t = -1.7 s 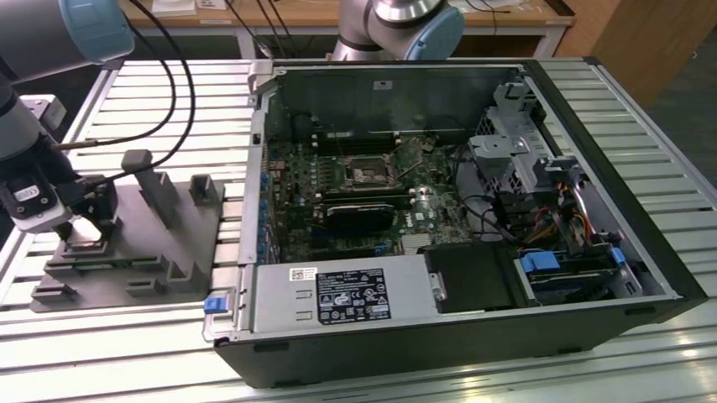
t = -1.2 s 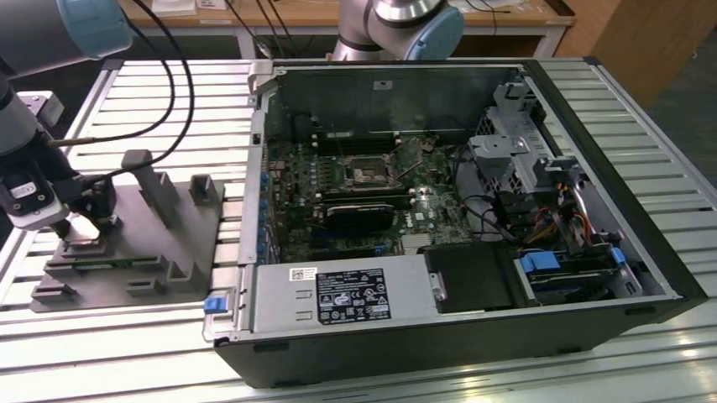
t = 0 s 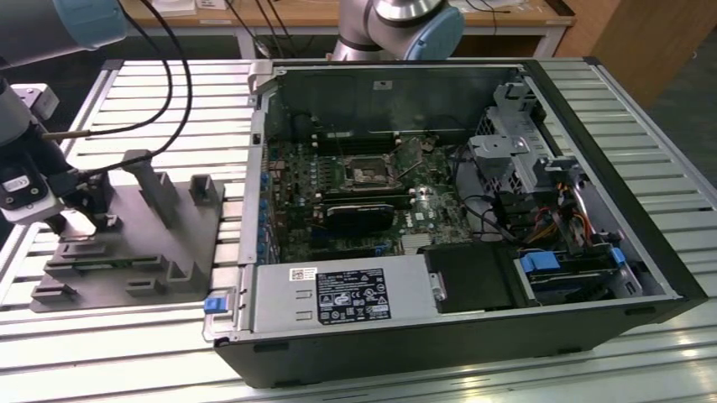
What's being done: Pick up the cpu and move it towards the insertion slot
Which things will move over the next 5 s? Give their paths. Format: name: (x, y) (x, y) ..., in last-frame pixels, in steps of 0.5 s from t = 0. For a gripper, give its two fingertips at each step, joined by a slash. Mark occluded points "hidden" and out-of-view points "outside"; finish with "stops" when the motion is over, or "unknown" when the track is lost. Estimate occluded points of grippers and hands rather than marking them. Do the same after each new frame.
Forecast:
silver square CPU: (77, 225) (76, 223) (74, 220) (71, 218) (70, 216) (67, 214) (64, 212) (58, 206) (53, 200) (48, 195) (43, 191)
gripper: (103, 226)/(68, 229) (101, 224)/(66, 227) (99, 222)/(63, 225) (97, 221)/(62, 223) (96, 219)/(61, 222) (94, 217)/(58, 219) (91, 213)/(54, 216) (86, 208)/(48, 210) (80, 201)/(41, 203) (73, 193)/(33, 195) (68, 187)/(27, 190)

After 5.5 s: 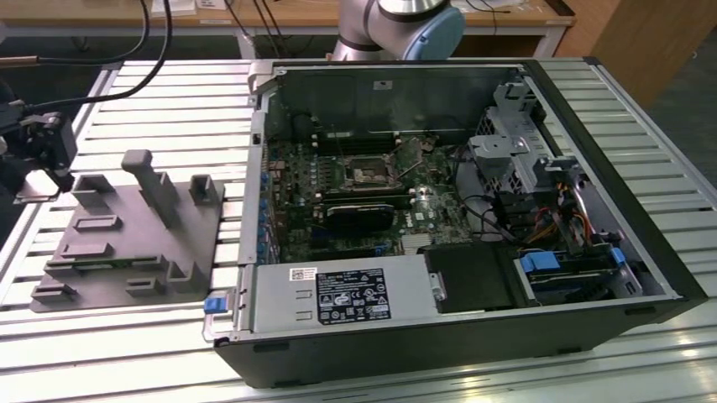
silver square CPU: (38, 186) (34, 182) (30, 178) (27, 174) (23, 170) (19, 165) (13, 159) (8, 153) (2, 147) (1, 141) (0, 135)
gripper: (67, 187)/(26, 189) (63, 183)/(22, 185) (61, 179)/(19, 182) (57, 176)/(15, 178) (53, 171)/(11, 174) (49, 167)/(6, 169) (45, 162)/(1, 164) (40, 156)/outside (33, 148)/outside (26, 141)/outside (19, 133)/outside

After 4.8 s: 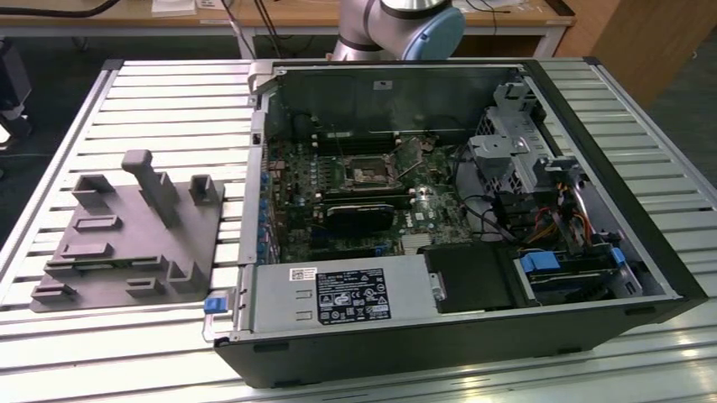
silver square CPU: (0, 138) (0, 133) (1, 130) (0, 126) (0, 122) (1, 118) (7, 118) (13, 117) (22, 116) (30, 116) (38, 116)
gripper: (22, 136)/outside (21, 132)/outside (30, 132)/outside (28, 127)/outside (23, 121)/outside (28, 120)/outside (38, 120)/outside (47, 120)/outside (56, 120)/(7, 121) (64, 119)/(16, 121) (72, 119)/(24, 121)

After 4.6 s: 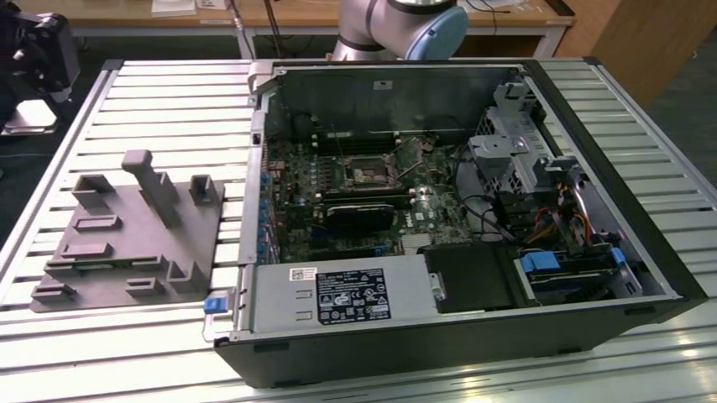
silver square CPU: (31, 116) (40, 116) (48, 115) (57, 115) (66, 115) (75, 114) (84, 114) (92, 114) (100, 113) (107, 113) (115, 113)
gripper: (66, 119)/(17, 121) (74, 119)/(26, 121) (82, 119)/(34, 120) (90, 118)/(42, 120) (98, 118)/(50, 120) (109, 118)/(62, 119) (116, 118)/(69, 119) (124, 117)/(77, 119) (131, 117)/(84, 119) (138, 117)/(91, 119) (145, 117)/(99, 118)

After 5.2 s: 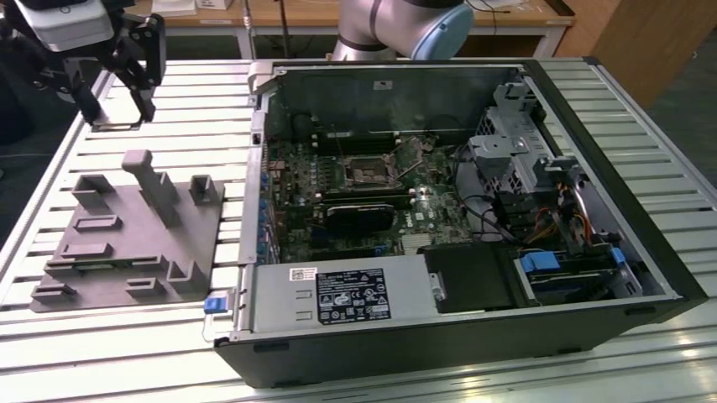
silver square CPU: (118, 113) (124, 113) (131, 112) (138, 112) (145, 112) (153, 112) (160, 112) (167, 111) (174, 111) (181, 111) (188, 111)
gripper: (148, 117)/(101, 118) (154, 117)/(108, 118) (161, 116)/(116, 118) (168, 116)/(123, 118) (175, 116)/(130, 117) (182, 116)/(137, 117) (189, 116)/(144, 117) (196, 115)/(151, 117) (202, 115)/(158, 116) (209, 115)/(165, 116) (216, 115)/(172, 116)

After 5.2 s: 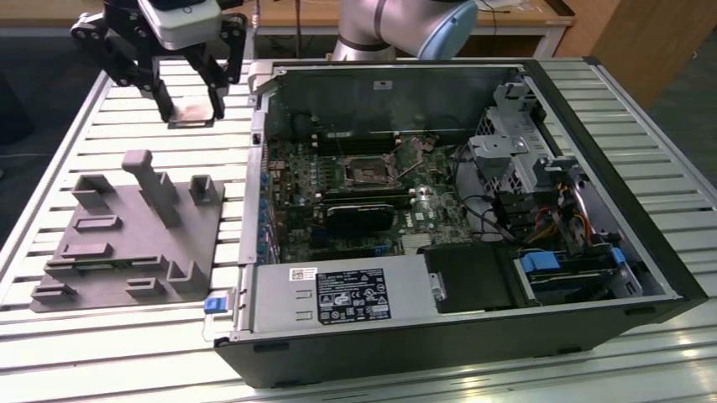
silver square CPU: (190, 111) (198, 111) (206, 110) (212, 110) (219, 110) (226, 109) (233, 108) (240, 108) (249, 106) (258, 105) (267, 103)
gripper: (219, 115)/(175, 116) (226, 114)/(182, 116) (232, 114)/(188, 115) (239, 114)/(195, 115) (245, 114)/(202, 115) (251, 113)/(208, 115) (258, 113)/(215, 114) (265, 112)/(223, 113) (277, 110)/(234, 111) (285, 108)/(243, 109) (293, 107)/(251, 108)

